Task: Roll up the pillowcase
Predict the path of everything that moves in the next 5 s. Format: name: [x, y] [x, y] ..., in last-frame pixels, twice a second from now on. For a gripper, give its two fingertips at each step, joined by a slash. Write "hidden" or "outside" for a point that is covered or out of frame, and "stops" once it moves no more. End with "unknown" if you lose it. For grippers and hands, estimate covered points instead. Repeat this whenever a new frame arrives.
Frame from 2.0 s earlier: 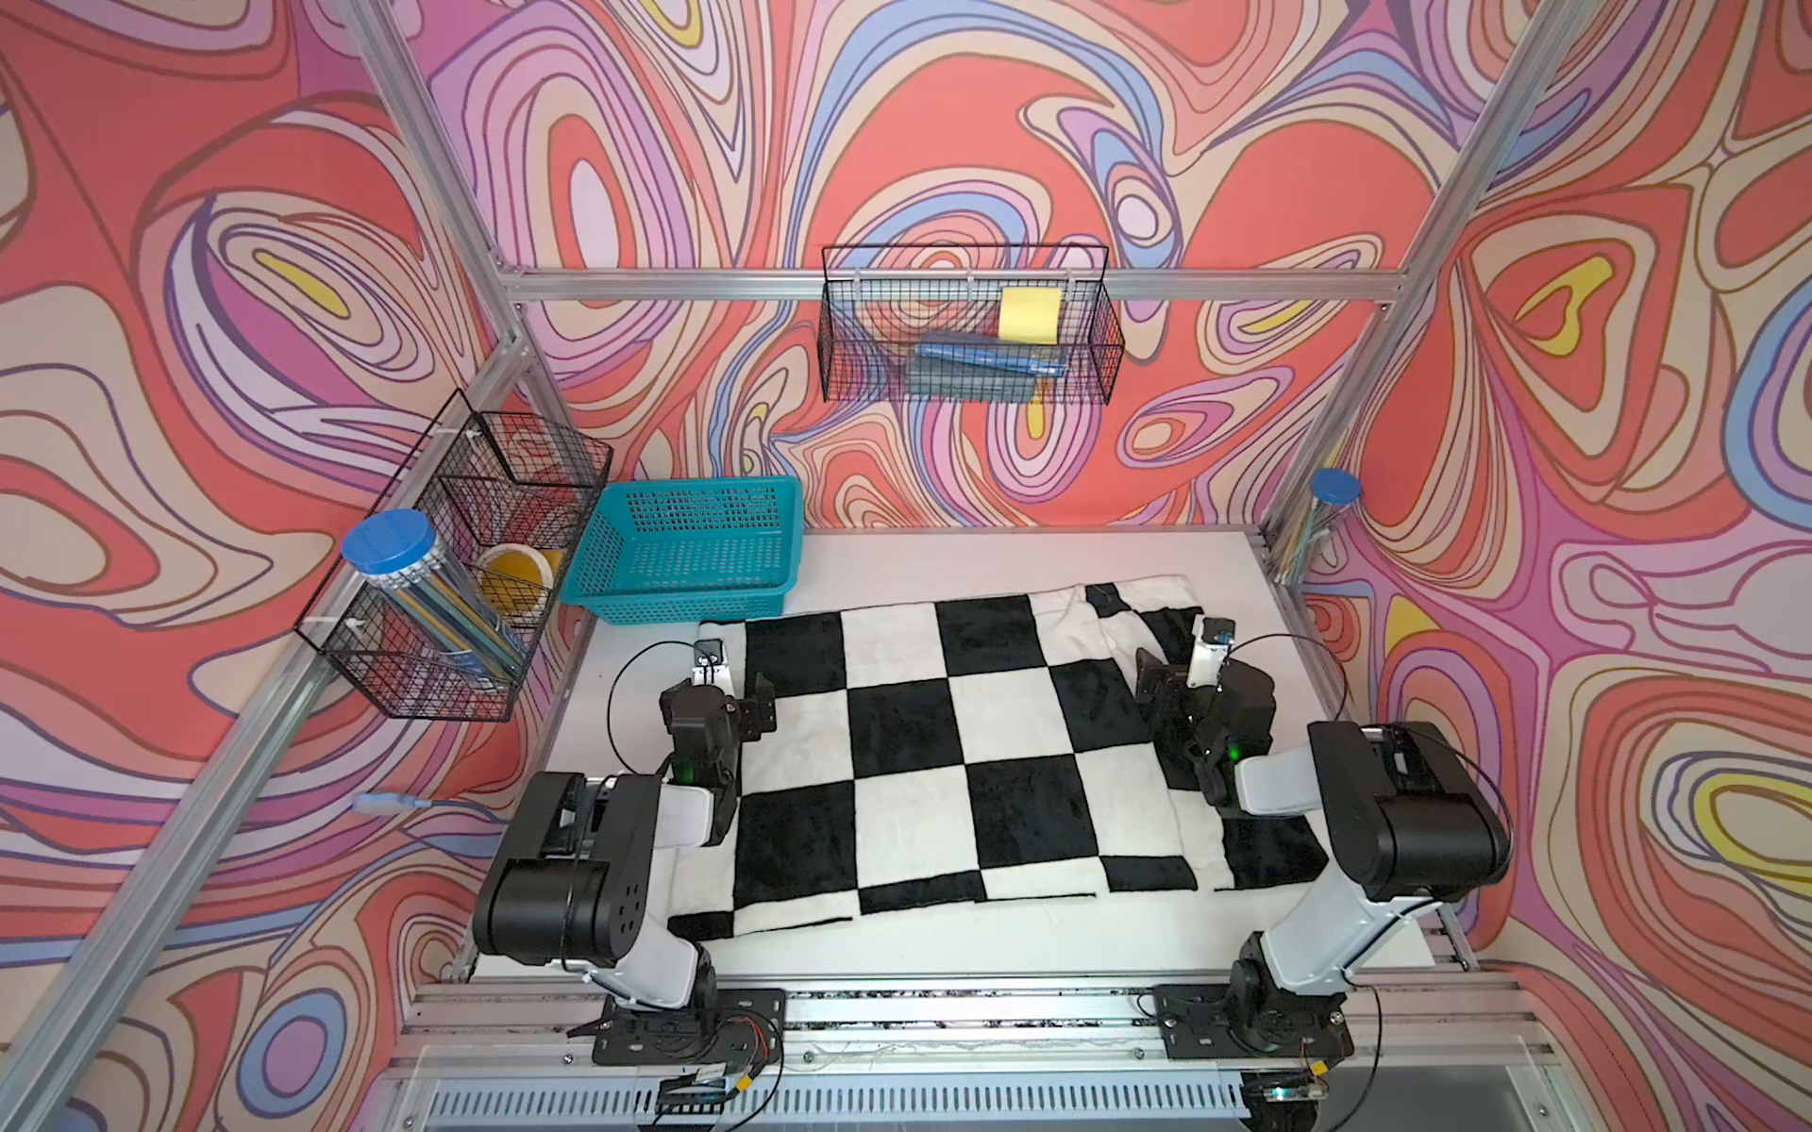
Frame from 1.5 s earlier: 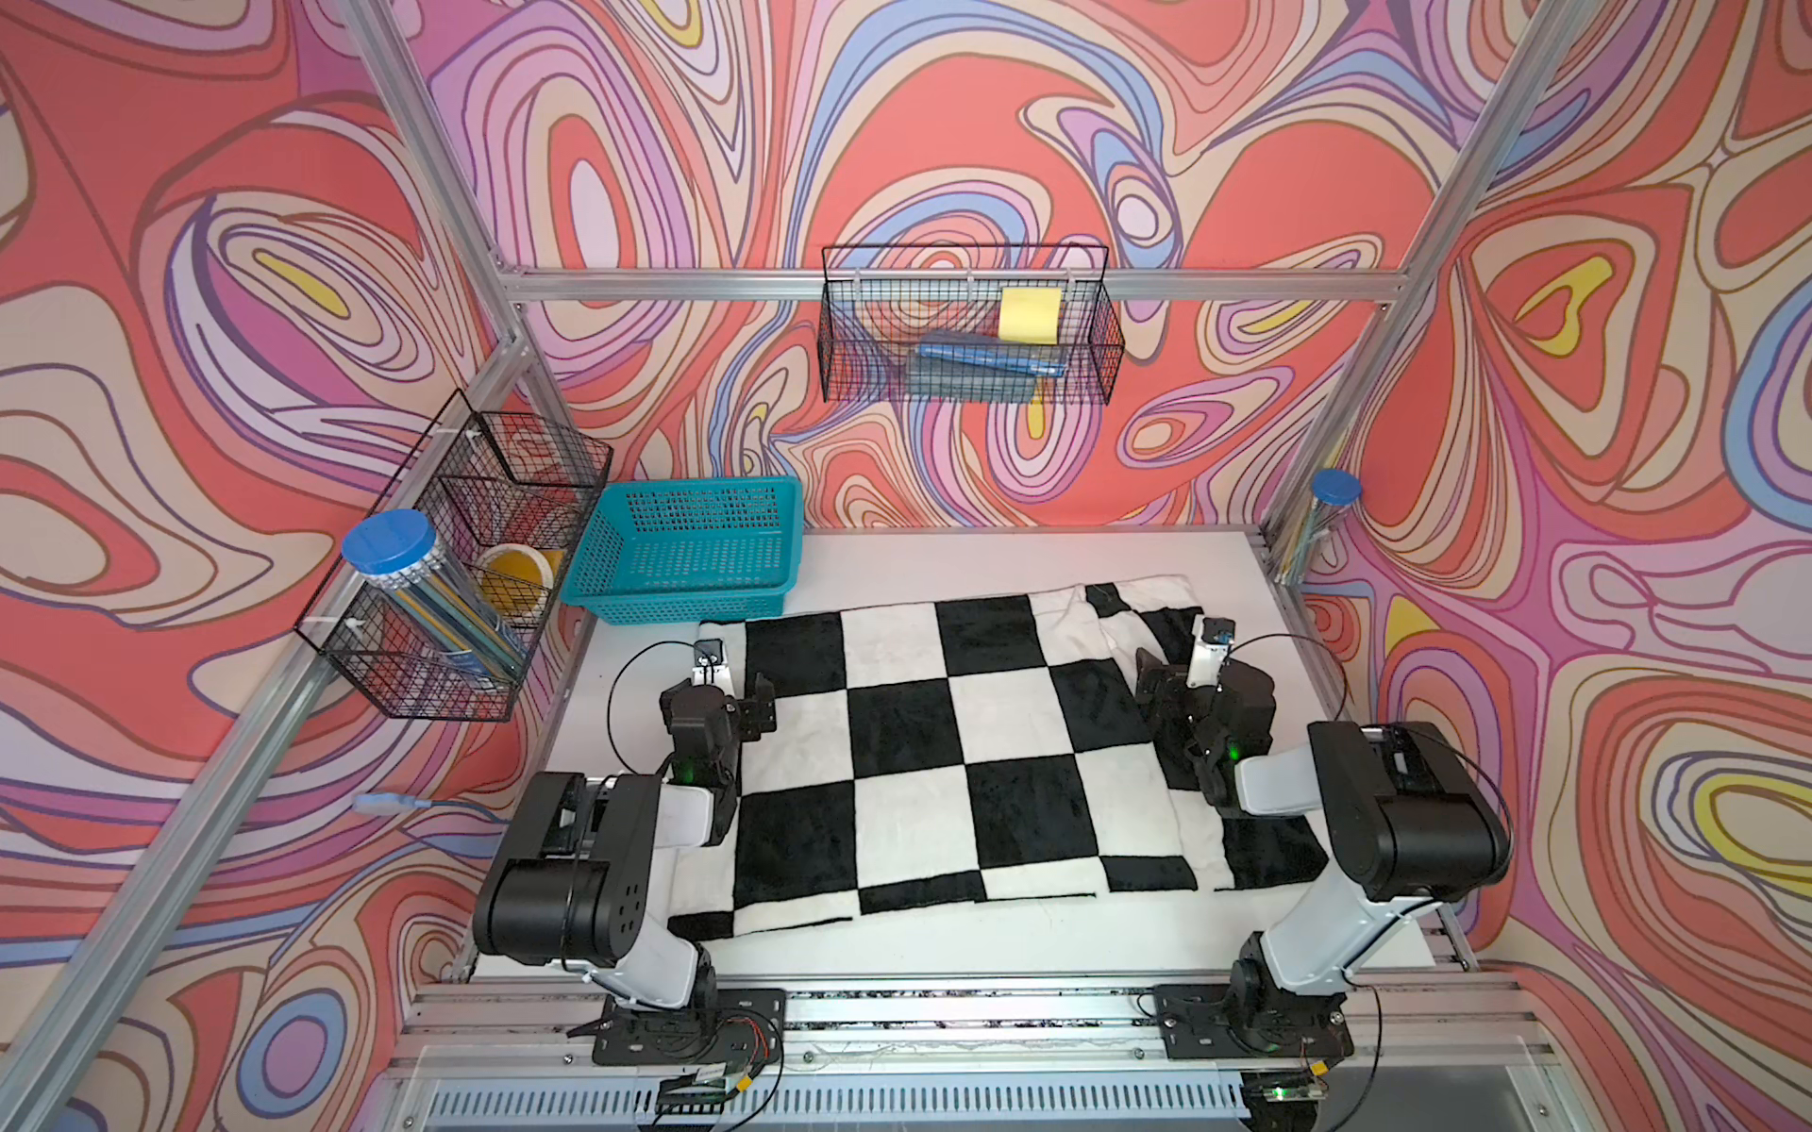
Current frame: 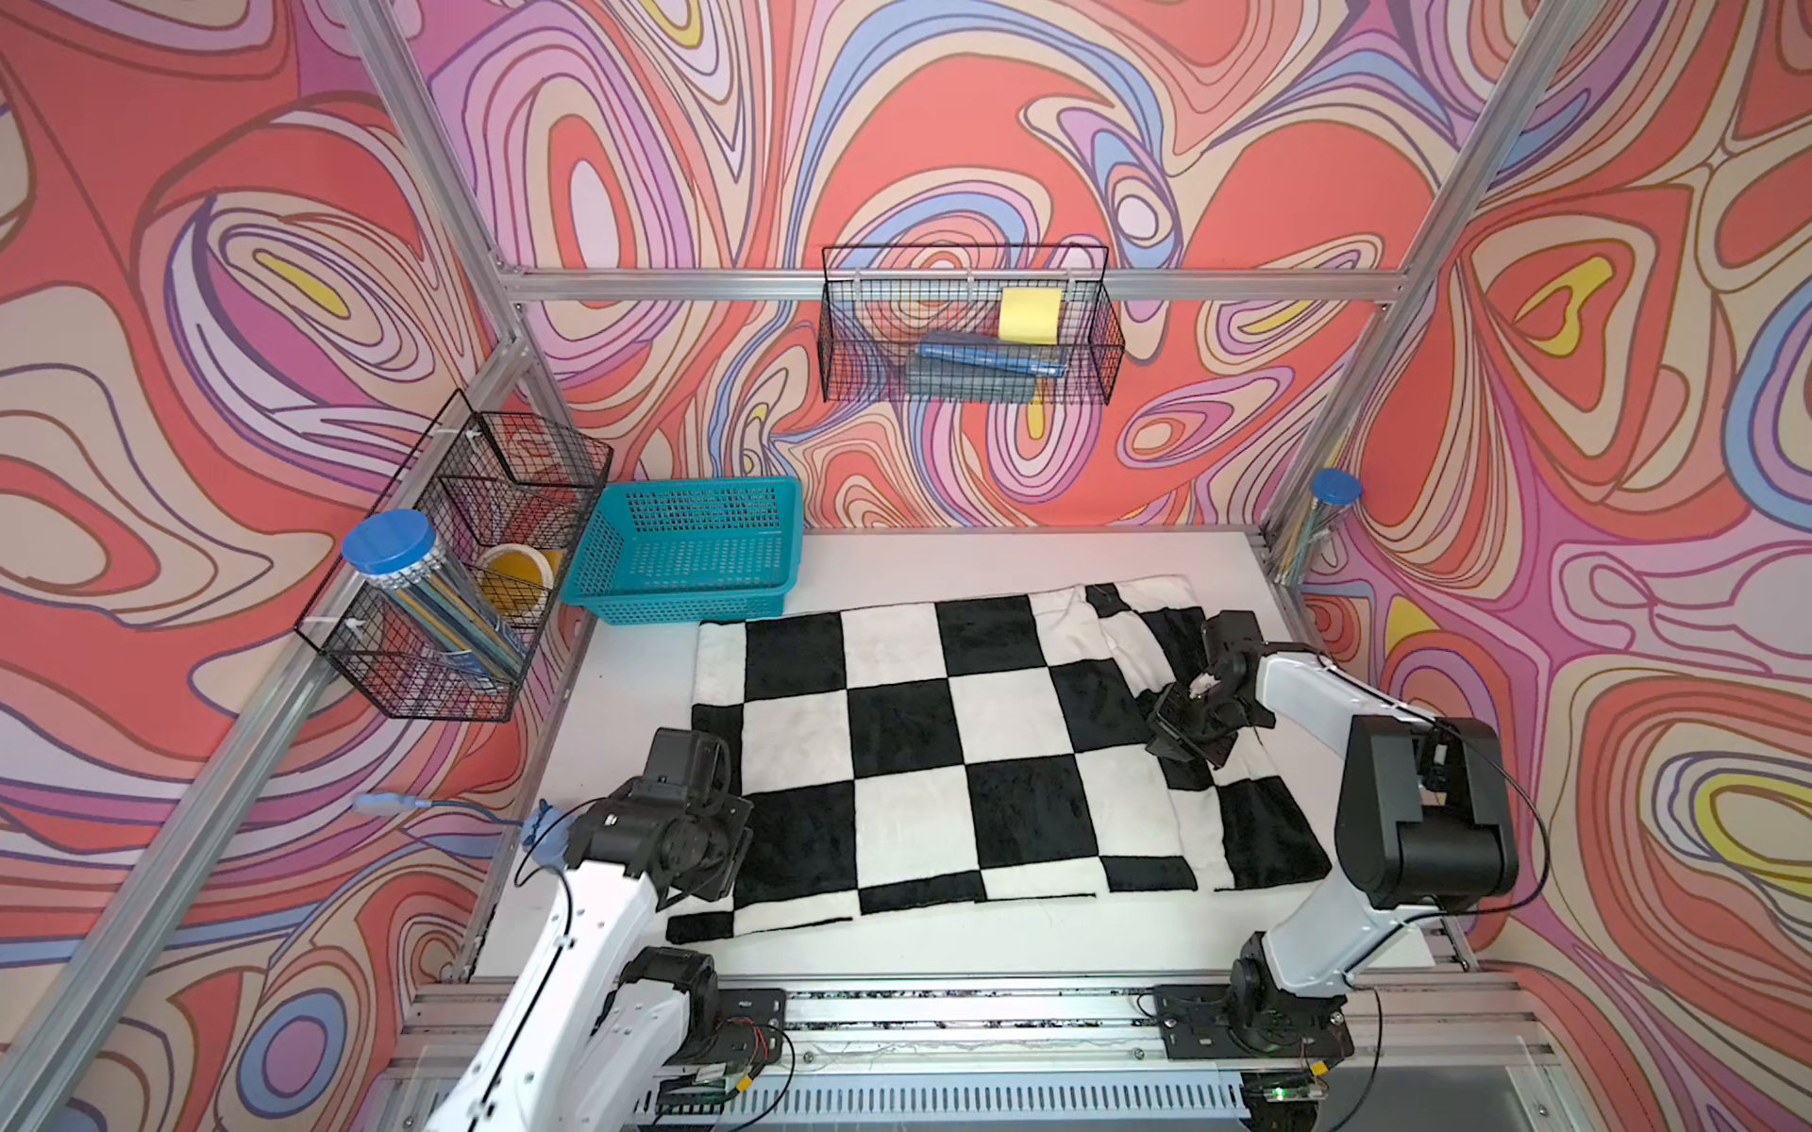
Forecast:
black-and-white checkered pillowcase: [980, 753] [980, 753] [980, 750] [980, 750] [986, 730] [991, 714] stops
robot's left gripper: [742, 845]/[742, 844] [751, 825]/[751, 824] [755, 834]/[755, 834] [771, 839]/[771, 839] [776, 804]/[777, 803] [785, 746]/[785, 746] [729, 761]/[770, 718] [702, 908]/[717, 860] [733, 878]/[741, 831] [728, 869]/[737, 824] [729, 861]/[735, 838]
robot's right gripper: [1151, 749]/[1152, 750] [1143, 744]/[1145, 745] [1142, 739]/[1143, 740] [1142, 739]/[1143, 740] [1135, 715]/[1136, 716] [1135, 710]/[1136, 711] stops

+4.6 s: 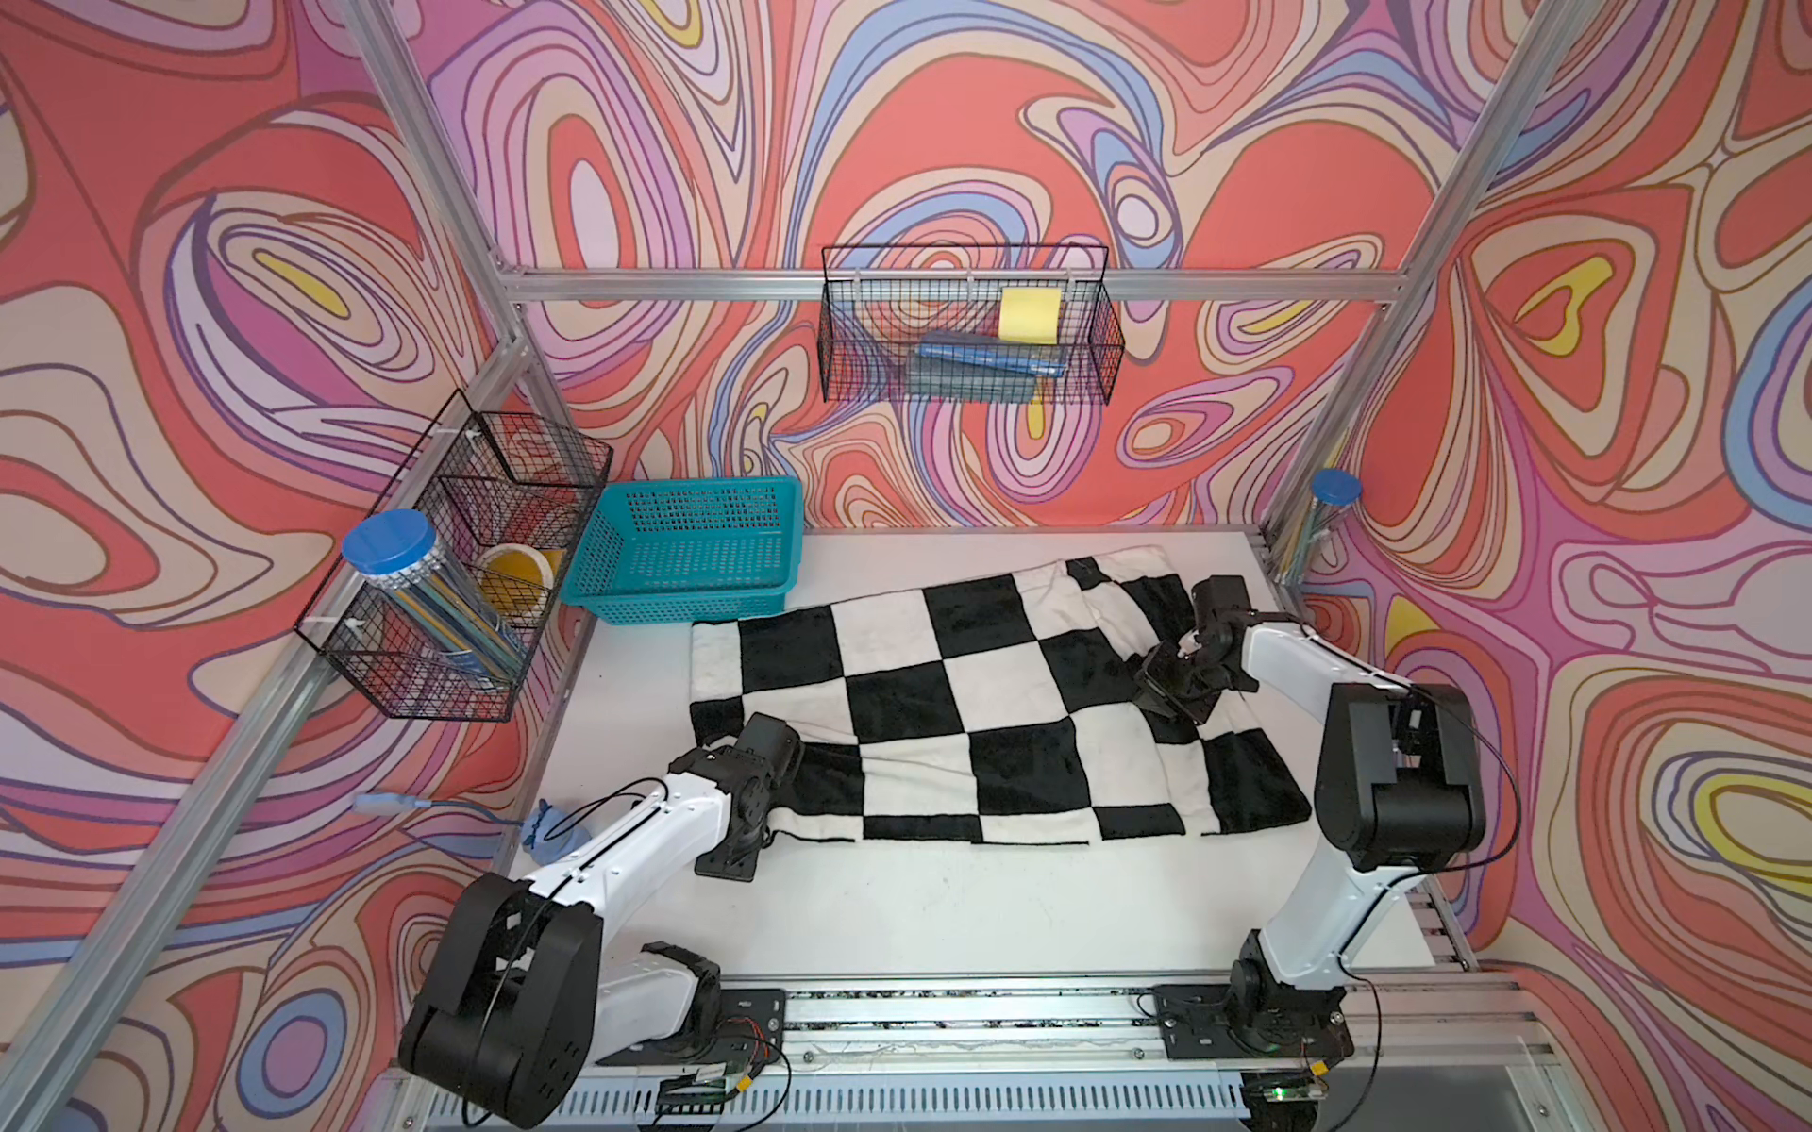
black-and-white checkered pillowcase: [991, 710] [991, 710] [991, 710] [991, 710] [991, 714] [984, 719] [974, 719] [966, 684] [960, 665] [955, 656] [954, 651]
robot's left gripper: [727, 867]/[737, 823] [729, 856]/[734, 842] [733, 843]/[733, 843] [739, 858]/[739, 857] [742, 855]/[742, 854] [734, 846]/[735, 846] [693, 845]/[693, 844] [697, 763]/[697, 762] [691, 703]/[692, 702] [692, 677]/[693, 676] [694, 663]/[695, 662]
robot's right gripper: [1136, 701]/[1137, 702] [1148, 703]/[1149, 704] [1284, 743]/[1311, 775] [1276, 794]/[1308, 828] [1292, 804]/[1297, 810] [1295, 791]/[1298, 795] [1274, 732]/[1277, 736] [1248, 610]/[1250, 613] [1220, 558]/[1221, 561] [1199, 558]/[1201, 561] [1190, 553]/[1191, 556]

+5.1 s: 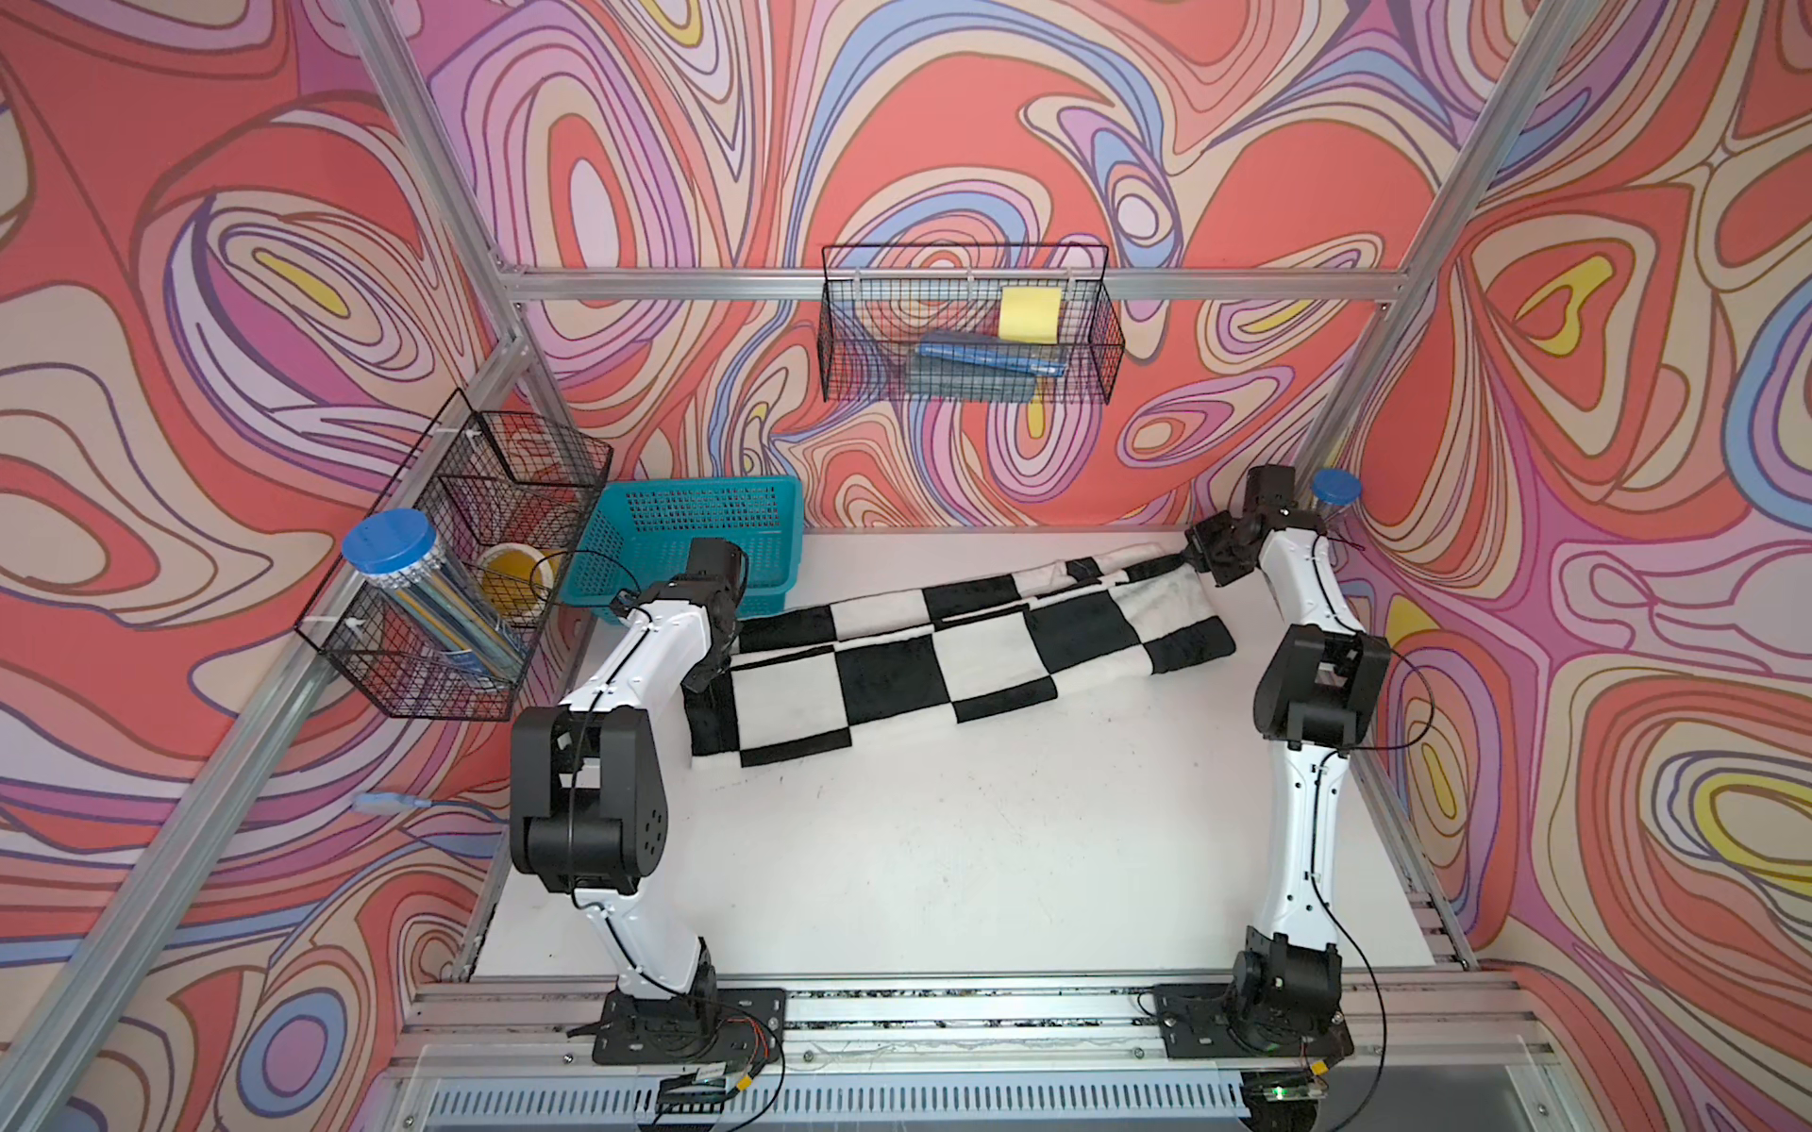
black-and-white checkered pillowcase: [954, 651] [951, 648] [951, 647] [951, 645] [953, 647] [956, 660] [965, 710] [977, 722] [991, 726] [1005, 729] [1016, 728]
robot's left gripper: [692, 661]/[693, 661] [696, 648]/[696, 648] [688, 651]/[698, 635] [687, 633]/[717, 593] [770, 698]/[770, 698] [808, 738]/[809, 738] [923, 839]/[924, 839] [931, 757]/[953, 755] [851, 754]/[857, 755] [878, 805]/[880, 805] [956, 836]/[970, 837]
robot's right gripper: [1188, 552]/[1189, 555] [1185, 545]/[1186, 548] [1180, 531]/[1189, 559] [1167, 553]/[1174, 566] [1086, 612]/[1087, 613] [1099, 644]/[1100, 645] [1101, 605]/[1104, 607] [1098, 606]/[1105, 613] [1089, 666]/[1090, 667] [1065, 617]/[1067, 618] [1067, 618]/[1079, 625]

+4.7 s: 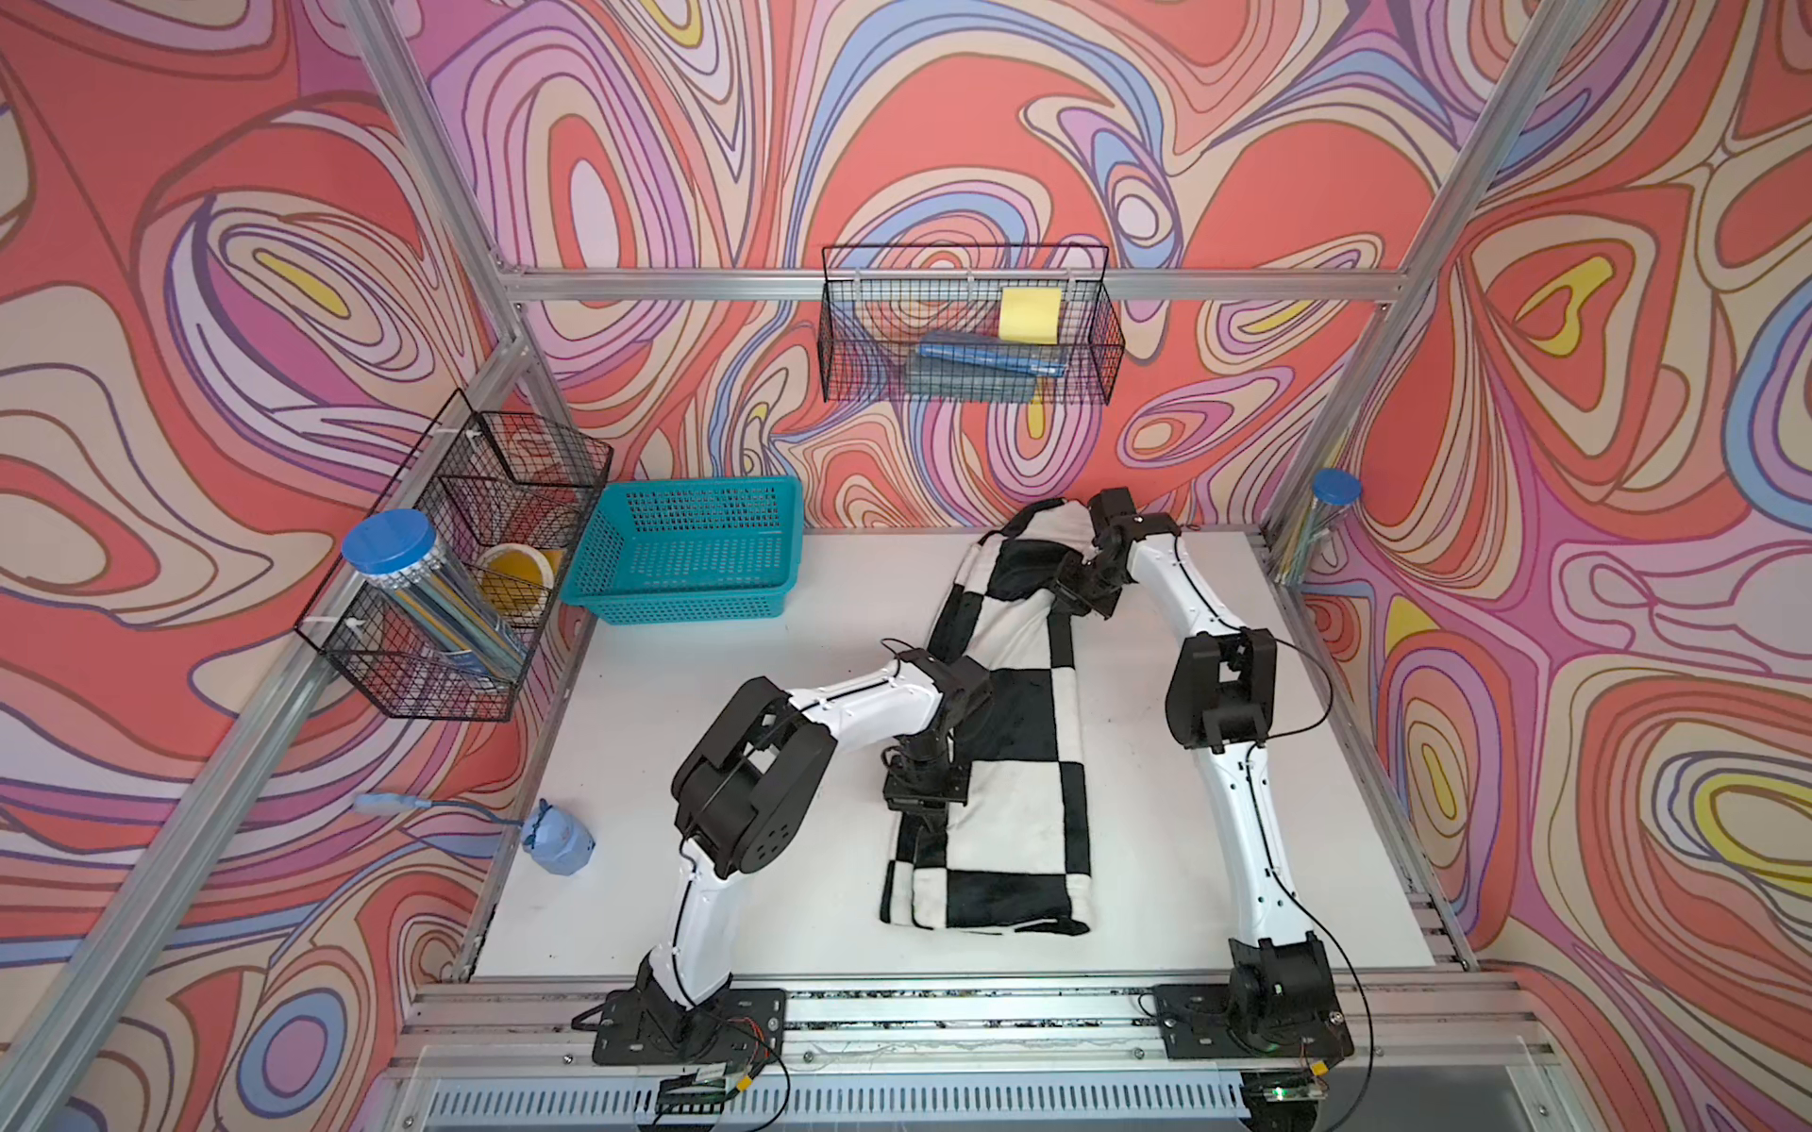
black-and-white checkered pillowcase: [1011, 730] [1019, 727] [1028, 724] [1028, 724] [1028, 724] [1028, 724] [1028, 724] [1026, 712] [1025, 696] stops
robot's left gripper: [935, 831]/[936, 831] [928, 804]/[974, 809] [856, 905]/[932, 911] [883, 914]/[956, 913] [913, 909]/[963, 908] [942, 910]/[943, 910] [936, 912]/[936, 912] [938, 872]/[938, 872] [936, 847]/[936, 847] [935, 827]/[935, 827] [887, 782]/[933, 775]
robot's right gripper: [1055, 607]/[1058, 609] [1091, 630]/[1118, 644] [1106, 814]/[1148, 841] [1120, 899]/[1164, 930] [1113, 912]/[1152, 939] [1114, 919]/[1127, 928] [1112, 892]/[1114, 894] [1100, 858]/[1102, 860] [1091, 834]/[1093, 836] [1097, 820]/[1098, 821] [1090, 813]/[1092, 814]

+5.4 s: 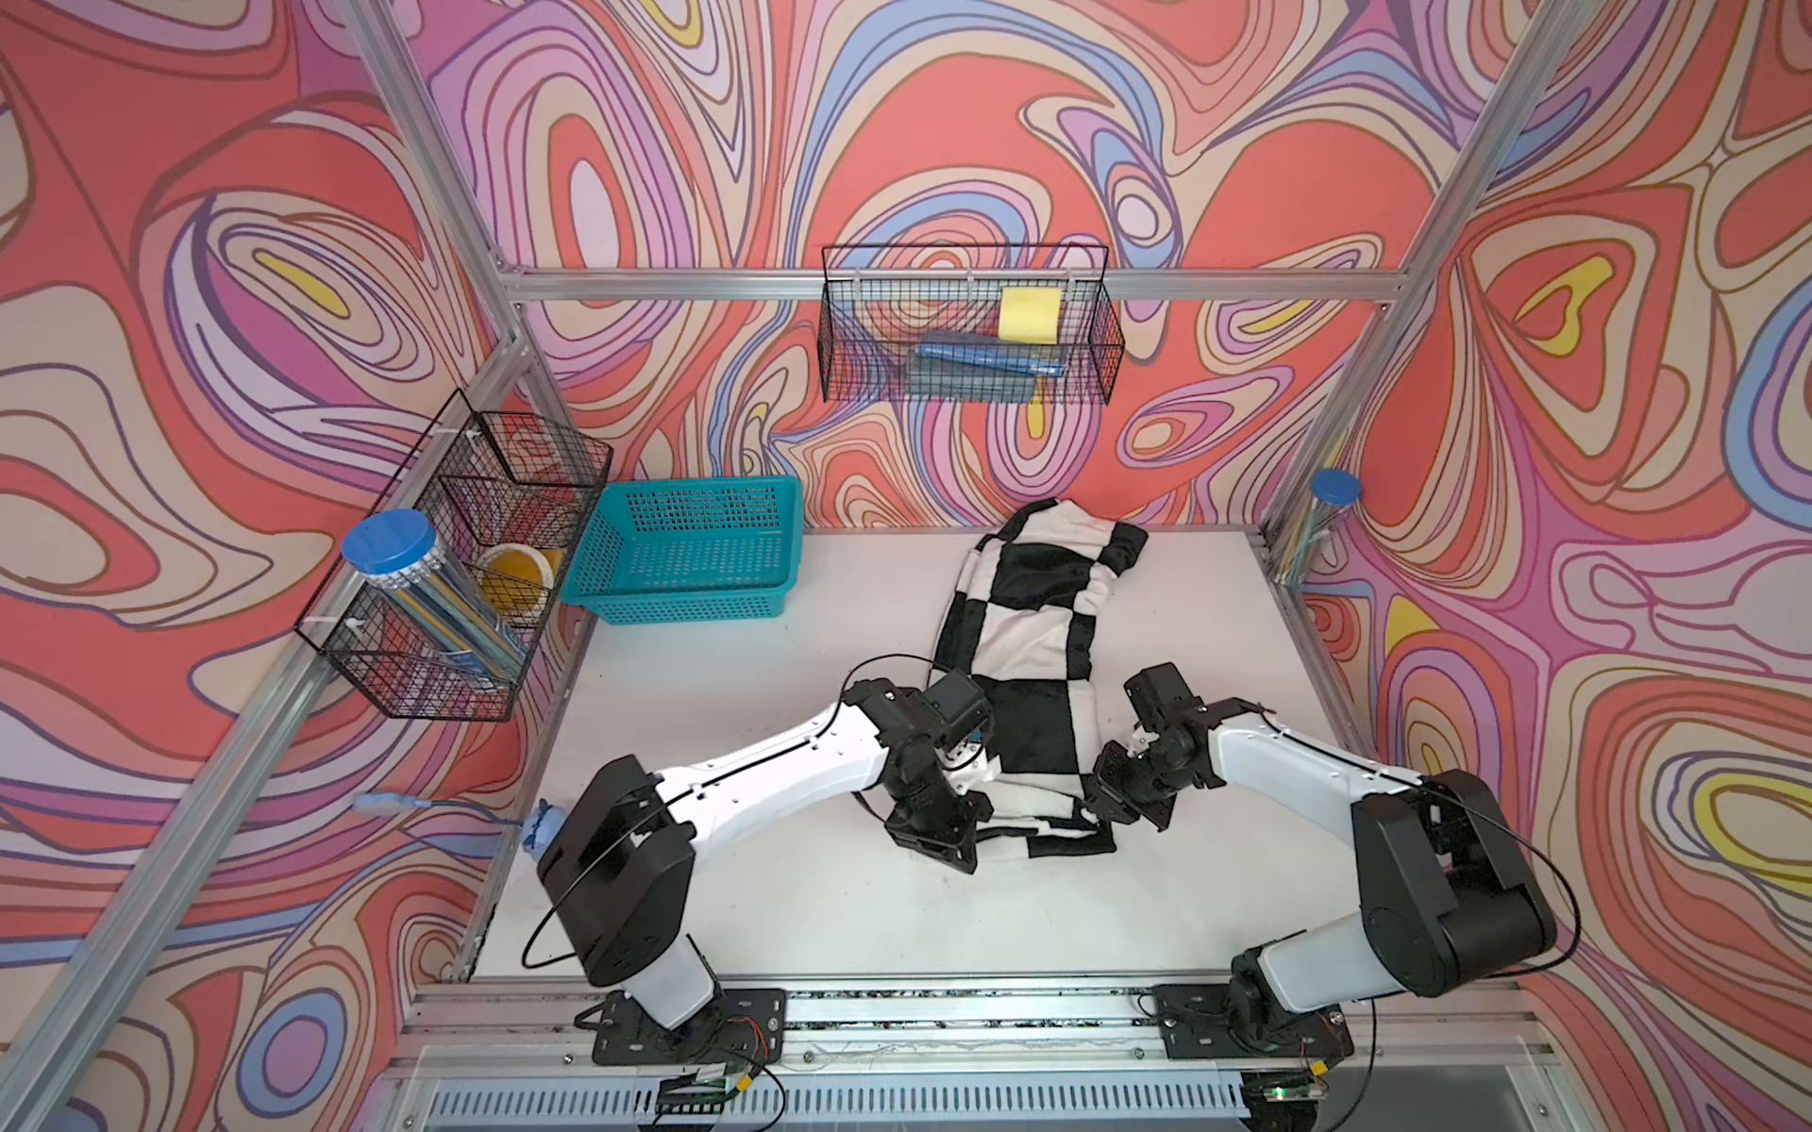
robot's left gripper: [971, 868]/[971, 869] [967, 837]/[968, 837] [966, 796]/[966, 796] [975, 796]/[975, 796] [966, 820]/[967, 820] [964, 820]/[964, 821] [964, 820]/[964, 820] [975, 836]/[976, 836] [1013, 876]/[1013, 876] stops
robot's right gripper: [1089, 810]/[1090, 811] [1089, 806]/[1091, 807] [1077, 772]/[1117, 803] [1074, 821]/[1109, 867] [1003, 842]/[1034, 884] [1026, 847]/[1060, 881] [1027, 834]/[1062, 870] [1168, 816]/[1188, 833] [1113, 881]/[1149, 916] [1046, 879]/[1084, 919] [1066, 870]/[1102, 908]

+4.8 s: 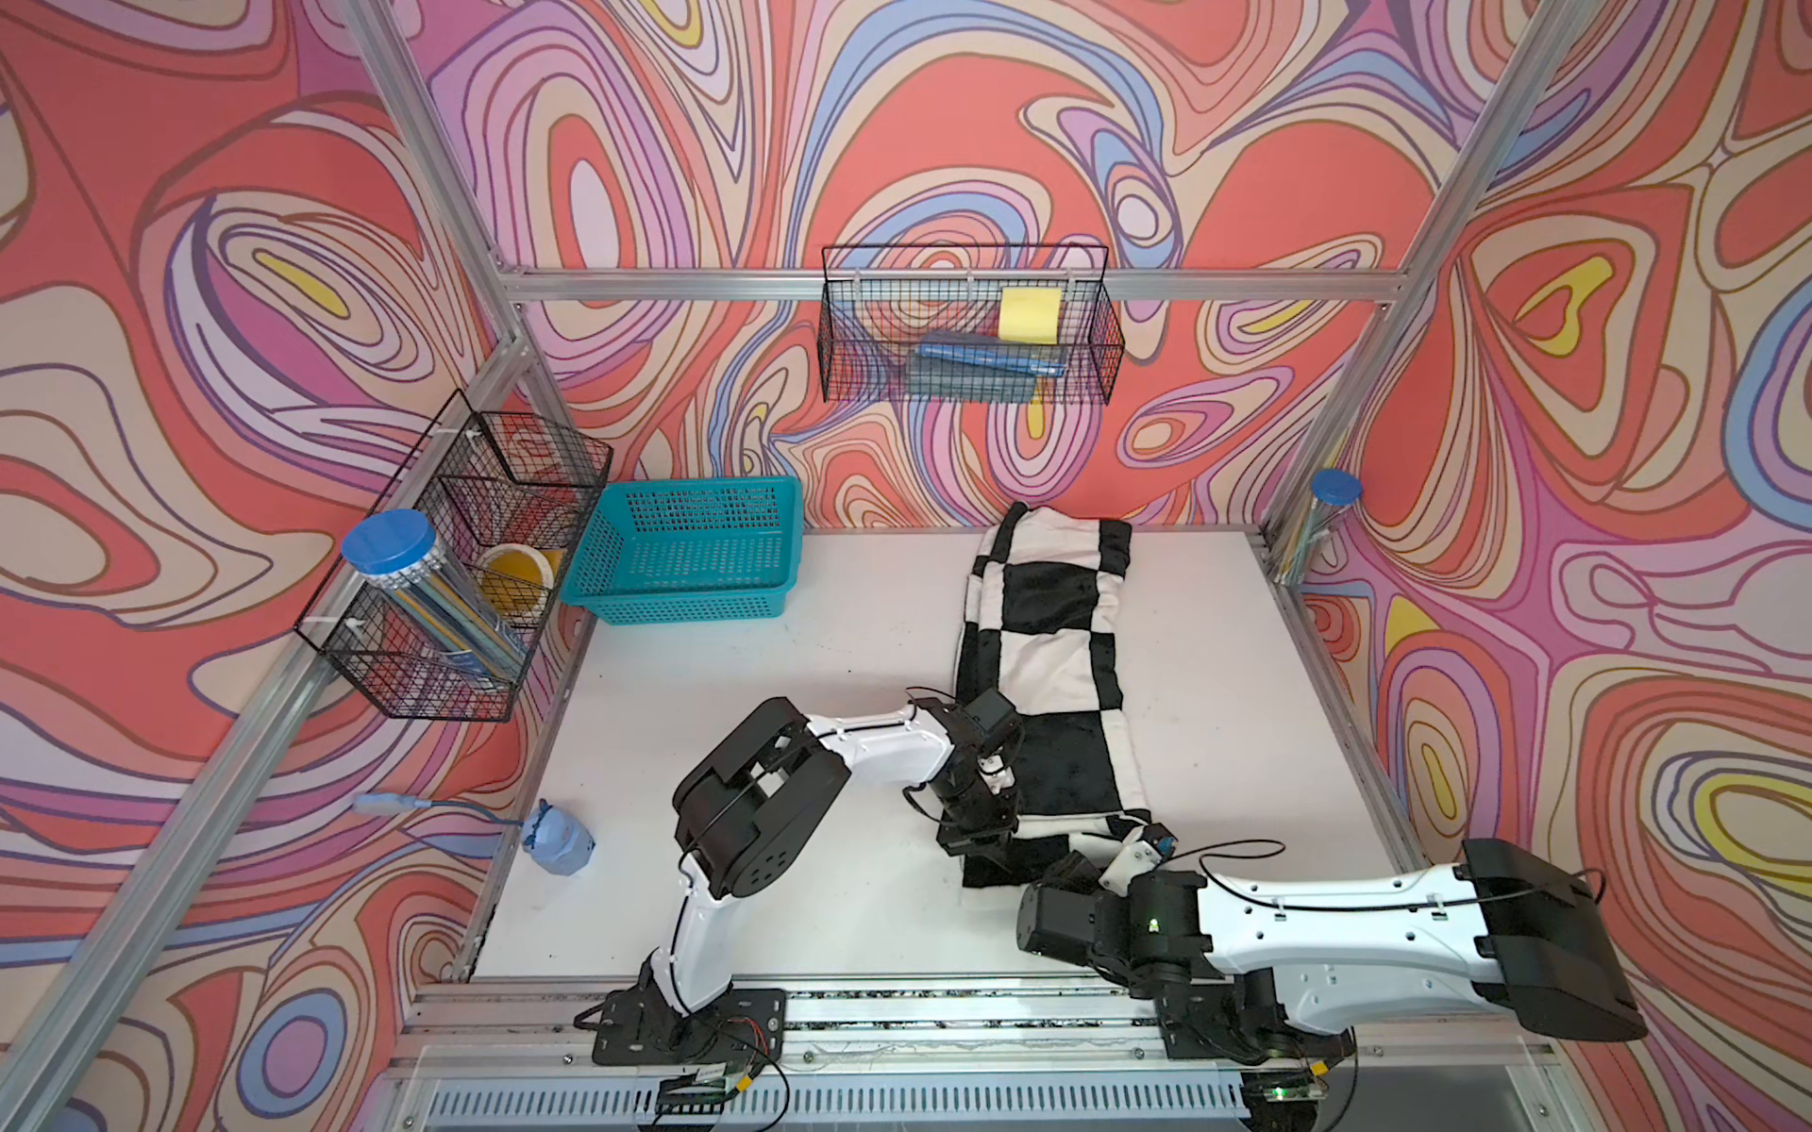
robot's left gripper: [1012, 869]/[1013, 869] [1010, 866]/[1011, 866] [1006, 859]/[1007, 859] [957, 811]/[978, 811] [951, 819]/[970, 820] [951, 813]/[970, 817] [996, 795]/[1017, 802] [999, 787]/[1009, 789] [1003, 783]/[1014, 785] [1003, 784]/[1013, 785] [983, 758]/[999, 759]
robot's right gripper: [1054, 871]/[1091, 909] [1066, 869]/[1099, 905] [1078, 880]/[1081, 883] [1100, 892]/[1103, 896] [1116, 861]/[1118, 865] [1091, 798]/[1093, 805] [1079, 746]/[1092, 776] [1086, 722]/[1103, 754] [1064, 762]/[1089, 806] [1062, 797]/[1084, 848] [1082, 814]/[1088, 827]

